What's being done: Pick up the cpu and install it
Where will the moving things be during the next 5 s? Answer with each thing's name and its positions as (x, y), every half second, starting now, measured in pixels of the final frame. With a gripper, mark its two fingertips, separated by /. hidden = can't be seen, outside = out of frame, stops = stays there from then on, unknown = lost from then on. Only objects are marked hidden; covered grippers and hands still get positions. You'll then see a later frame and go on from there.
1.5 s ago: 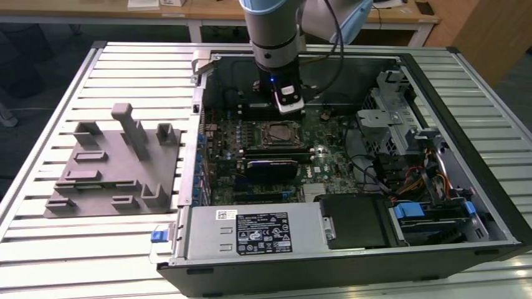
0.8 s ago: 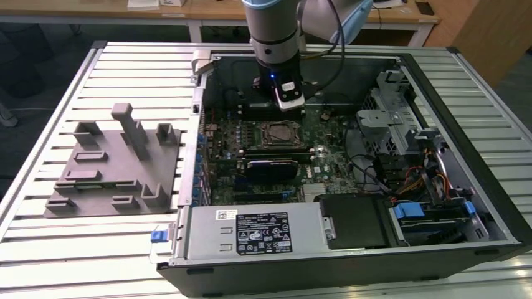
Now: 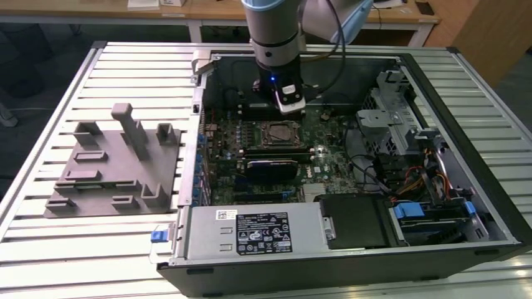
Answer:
gripper: (286, 115)/(286, 115) (286, 120)/(286, 120) (286, 124)/(285, 124) (283, 127)/(283, 127) stops

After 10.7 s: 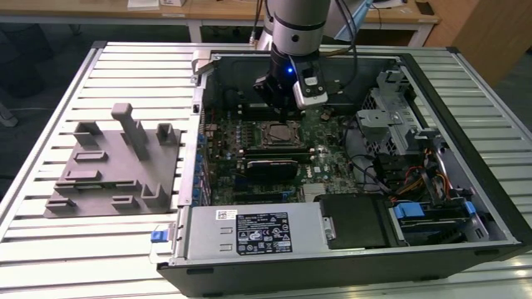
gripper: (283, 120)/(283, 120) (284, 122)/(283, 122) (284, 125)/(284, 124) (285, 128)/(284, 128) (285, 131)/(284, 131) (284, 132)/(284, 132) (284, 132)/(284, 132) (284, 133)/(283, 133) (283, 134)/(283, 134) stops

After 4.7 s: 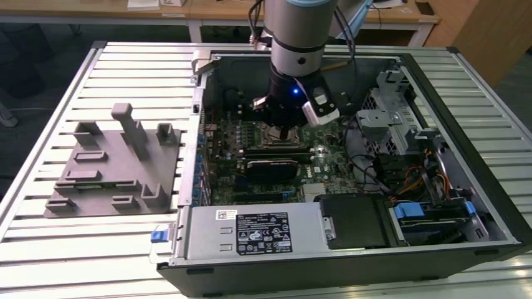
gripper: (283, 136)/(283, 136) (279, 138)/(279, 138) (276, 139)/(276, 139) (273, 141)/(272, 141) (269, 141)/(268, 141) stops

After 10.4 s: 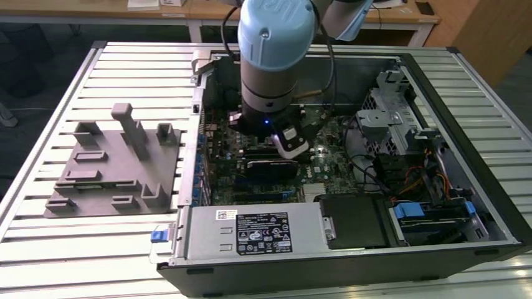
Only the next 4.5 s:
gripper: (261, 138)/(261, 138) (262, 134)/(261, 134) (262, 134)/(262, 134) (265, 136)/(264, 136) (270, 136)/(270, 136) (274, 135)/(274, 135) (276, 133)/(276, 133) (278, 133)/(277, 133) stops

